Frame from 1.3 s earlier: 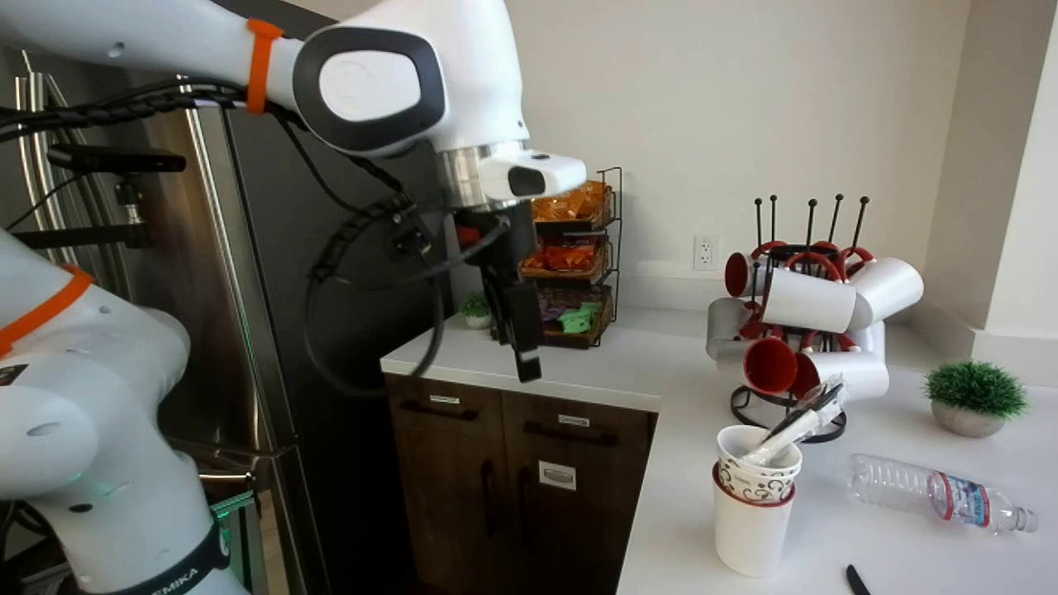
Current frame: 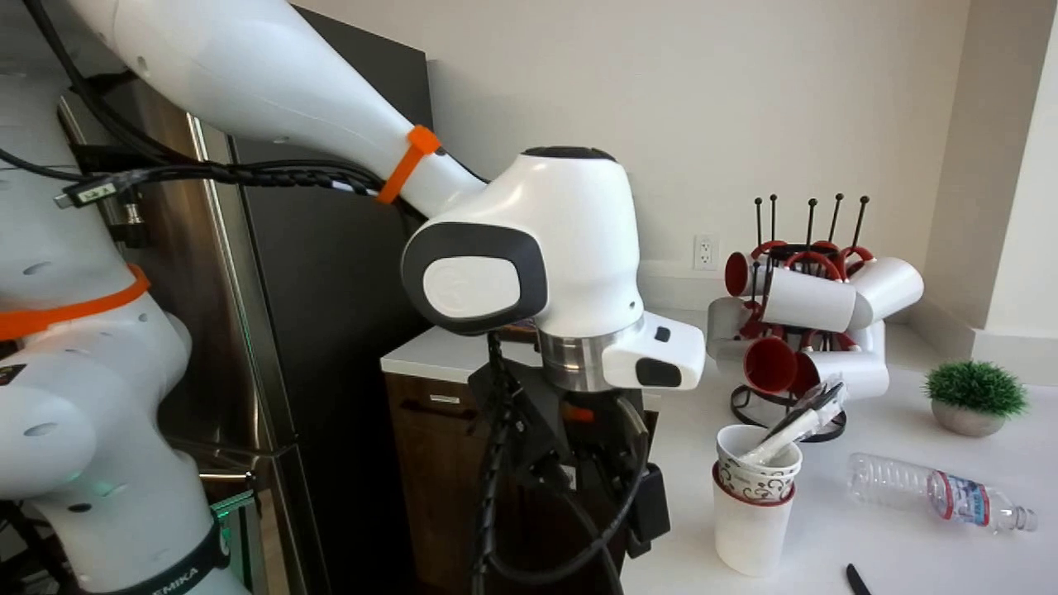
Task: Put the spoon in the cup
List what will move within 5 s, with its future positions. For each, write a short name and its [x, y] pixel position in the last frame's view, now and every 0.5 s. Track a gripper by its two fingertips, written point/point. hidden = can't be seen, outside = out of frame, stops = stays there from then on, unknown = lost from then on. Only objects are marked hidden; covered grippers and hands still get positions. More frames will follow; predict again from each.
black plastic spoon: hidden hidden hidden hidden hidden hidden [805, 451] [792, 342] [791, 327] [806, 340] [821, 338]
gripper: [638, 549]/[591, 487] outside/[615, 550] outside/[659, 586] outside outside outside [784, 502]/[778, 498] [782, 360]/[777, 357] [785, 336]/[780, 332] [796, 361]/[792, 357] [805, 346]/[800, 342]

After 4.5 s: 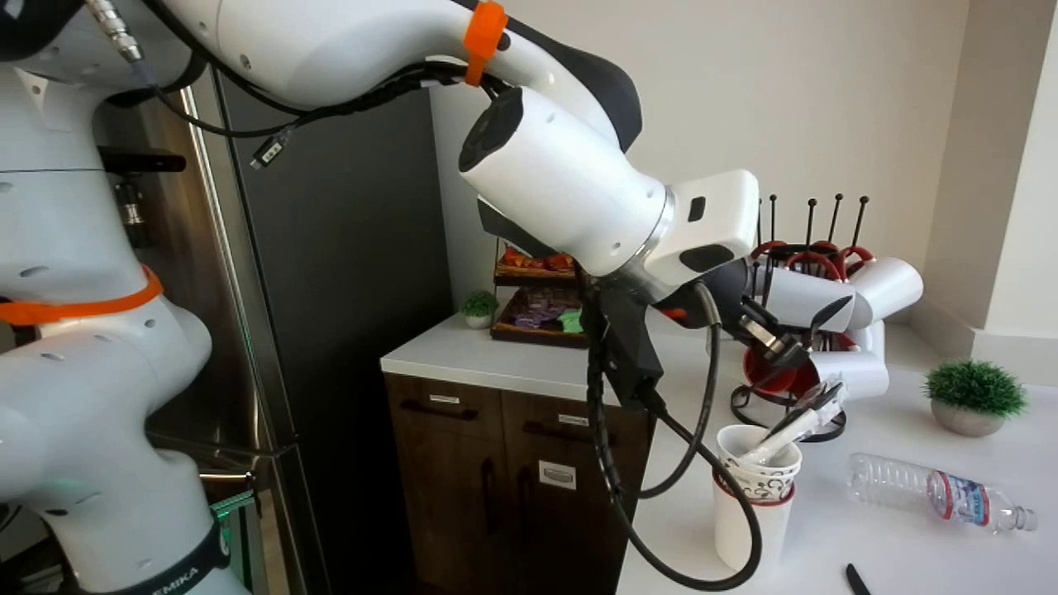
black plastic spoon: [805, 340] [820, 338] [829, 347] [831, 370] [833, 393] [816, 387] [799, 381] [779, 388] [765, 412] [772, 425] [780, 430]
gripper: [797, 359]/[792, 356] [803, 346]/[799, 342] [830, 371]/[825, 367] [830, 404]/[826, 400] [827, 406]/[822, 402] [826, 379]/[821, 376] [822, 339]/[817, 336] [768, 397]/[764, 394] [759, 412]/[754, 408] [755, 433]/[739, 420] [783, 421]/[730, 385]

